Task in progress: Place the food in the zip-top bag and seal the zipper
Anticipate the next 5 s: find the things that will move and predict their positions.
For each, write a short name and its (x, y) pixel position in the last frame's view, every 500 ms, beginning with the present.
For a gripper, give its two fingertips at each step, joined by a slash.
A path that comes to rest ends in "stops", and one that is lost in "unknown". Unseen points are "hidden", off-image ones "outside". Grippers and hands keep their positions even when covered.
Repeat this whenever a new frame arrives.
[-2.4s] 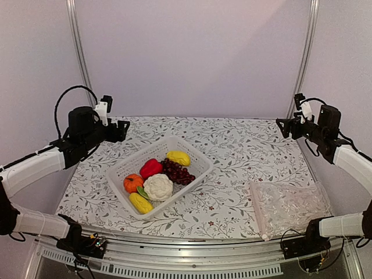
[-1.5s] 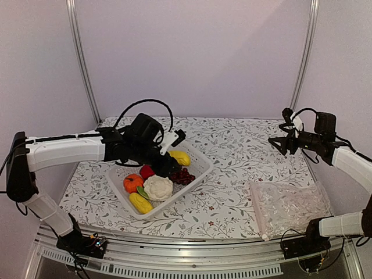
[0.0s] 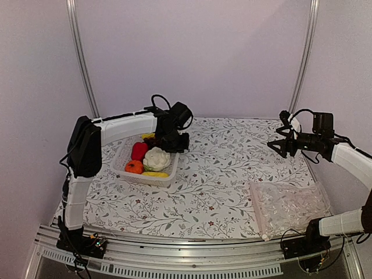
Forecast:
clear zip-top bag: (289, 208) (289, 208) (289, 208) (289, 208) (290, 208) (291, 208) (291, 208) (292, 208) (293, 208) (293, 208) (266, 177)
robot's left gripper: (181, 153)/(183, 153) (180, 147)/(190, 146) (231, 166)/(242, 169) (246, 199)/(253, 200) (255, 205)/(261, 204) (244, 212)/(250, 211) (257, 204)/(263, 203) (248, 213)/(254, 211) (257, 206)/(262, 205) (261, 205)/(262, 204) (237, 181)/(237, 181)
robot's right gripper: (269, 144)/(277, 131) (268, 144)/(277, 131) (271, 139)/(279, 128) (278, 142)/(289, 130) (278, 144)/(289, 132) (277, 147)/(288, 135) (277, 149)/(287, 137) (277, 149)/(287, 137) (276, 150)/(287, 139) (276, 150)/(287, 139) (272, 143)/(281, 132)

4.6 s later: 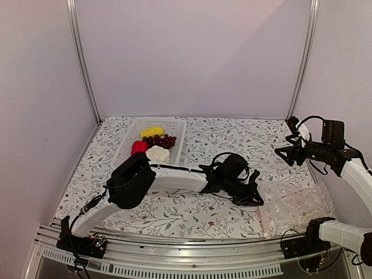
clear zip-top bag: (293, 208) (262, 173) (259, 172) (258, 171) (260, 170) (261, 170) (260, 157) (256, 130) (256, 125) (255, 128) (253, 133)
robot's left gripper: (262, 204)/(262, 203) (237, 178)/(237, 178) (222, 165)/(233, 159) (177, 163)/(192, 159) (158, 156)/(173, 152) (156, 156)/(171, 152) (156, 156)/(172, 151) (149, 139)/(165, 136) (144, 128)/(162, 128) (144, 151)/(162, 154) (133, 148)/(153, 150)
robot's right gripper: (276, 150)/(287, 139) (271, 143)/(280, 133) (248, 162)/(254, 151) (229, 168)/(236, 156) (230, 181)/(237, 168) (235, 175)/(239, 166) (249, 163)/(249, 162) (248, 122)/(249, 122) (248, 118)/(249, 118) (247, 123)/(247, 123) (246, 128)/(246, 128)

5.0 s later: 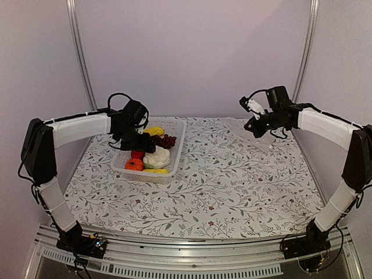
clear zip-top bag: (253, 133) (253, 134) (253, 134) (253, 135) (253, 135) (253, 133) (246, 124) (235, 125) (235, 126) (239, 127) (249, 133)
red bell pepper: (139, 150) (139, 150) (139, 150) (138, 151) (138, 151) (136, 133) (179, 115) (203, 98) (214, 108) (217, 115) (225, 116)
robot's left gripper: (134, 149)/(155, 151) (133, 142)/(151, 143) (131, 144)/(149, 147) (132, 145)/(149, 147) (134, 145)/(147, 147) (131, 128)/(144, 129) (168, 107)/(182, 108) (194, 92)/(204, 88) (205, 104)/(215, 100) (206, 112)/(218, 107) (216, 113)/(227, 108)
robot's right gripper: (246, 128)/(246, 127) (245, 129)/(246, 129) (245, 130)/(245, 130) (245, 130)/(245, 130) (245, 131)/(245, 131) (245, 129)/(245, 129) (240, 118)/(240, 118) (230, 118)/(230, 118) (227, 118)/(227, 118) (229, 111)/(229, 111) (229, 115)/(229, 115)

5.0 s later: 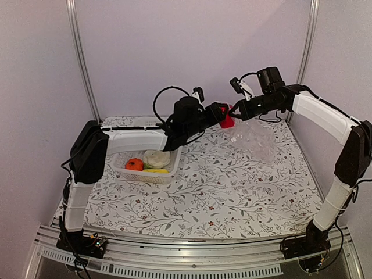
clear zip-top bag: (250, 134) (256, 135) (250, 131) (237, 127) (234, 127) (237, 125) (252, 110) (255, 118) (247, 130) (245, 132) (245, 135)
red bell pepper: (226, 116) (229, 116) (230, 120) (230, 123) (233, 137) (239, 139) (241, 132) (264, 129) (252, 137) (250, 138) (249, 140)
robot's left gripper: (217, 113)/(227, 108) (222, 114)/(231, 107) (217, 116)/(231, 110) (202, 98)/(220, 92) (211, 127)/(219, 123) (218, 122)/(218, 122) (221, 104)/(236, 100) (178, 121)/(198, 117) (146, 126)/(170, 128) (136, 140)/(157, 142) (140, 152)/(158, 152)
robot's right gripper: (229, 115)/(230, 114) (231, 111)/(231, 111) (236, 108)/(236, 108) (237, 108)/(237, 108) (236, 107)/(236, 107) (242, 104)/(242, 104) (262, 84)/(262, 84) (250, 107)/(250, 107) (243, 117)/(243, 117) (242, 120)/(242, 120) (242, 124)/(242, 124)

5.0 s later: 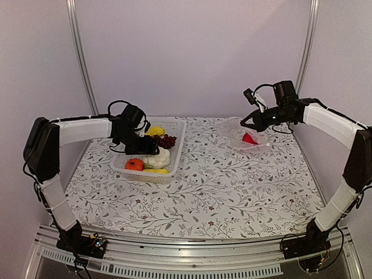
white cauliflower: (156, 158) (156, 158) (156, 158) (156, 154) (165, 151) (168, 155) (157, 159) (155, 160) (156, 160) (164, 158) (165, 157)
small orange pumpkin: (134, 166) (134, 166) (134, 166) (128, 170) (133, 171) (138, 172) stops
yellow corn cob: (155, 173) (155, 173) (155, 173) (150, 176) (156, 176) (162, 175) stops
robot's left gripper: (141, 153)/(159, 153) (146, 151)/(164, 151) (149, 153)/(162, 154) (147, 151)/(157, 149) (161, 142)/(170, 136) (149, 142)/(163, 134) (144, 151)/(163, 146) (136, 161)/(156, 152) (140, 163)/(157, 152) (151, 157)/(164, 146) (150, 162)/(162, 151)

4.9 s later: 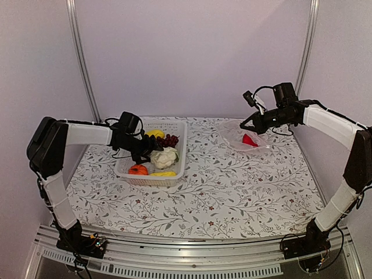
white plastic basket: (152, 153) (156, 153) (159, 152) stops
clear zip-top bag: (244, 137) (244, 137) (244, 137) (244, 137) (244, 137) (243, 138) (242, 135) (241, 130) (244, 133) (248, 139) (246, 139)
red bell pepper: (249, 141) (249, 141) (249, 141) (249, 141) (249, 141) (249, 142) (248, 141) (248, 139) (255, 142) (264, 152) (264, 151)
white cauliflower: (164, 158) (169, 155) (173, 153) (169, 155) (170, 155) (171, 150) (176, 132) (202, 115) (215, 120) (218, 125) (212, 134)
small orange pumpkin: (138, 172) (142, 171) (145, 171) stops
yellow corn cob: (163, 175) (167, 173) (171, 172) stops
robot's left gripper: (151, 160)/(163, 149) (153, 162)/(164, 151) (161, 155)/(166, 146) (155, 158)/(163, 149) (158, 158)/(167, 147) (166, 155)/(169, 151) (161, 131)/(166, 128) (195, 107)/(200, 106) (207, 121)/(212, 120) (206, 126)/(211, 124) (202, 134)/(207, 132)
robot's right gripper: (242, 126)/(242, 126) (242, 126)/(242, 126) (241, 126)/(241, 126) (241, 126)/(241, 126) (241, 127)/(241, 127) (241, 128)/(241, 128) (240, 122)/(240, 122) (234, 117)/(234, 117) (234, 117)/(234, 117) (235, 113)/(235, 113) (234, 114)/(234, 114)

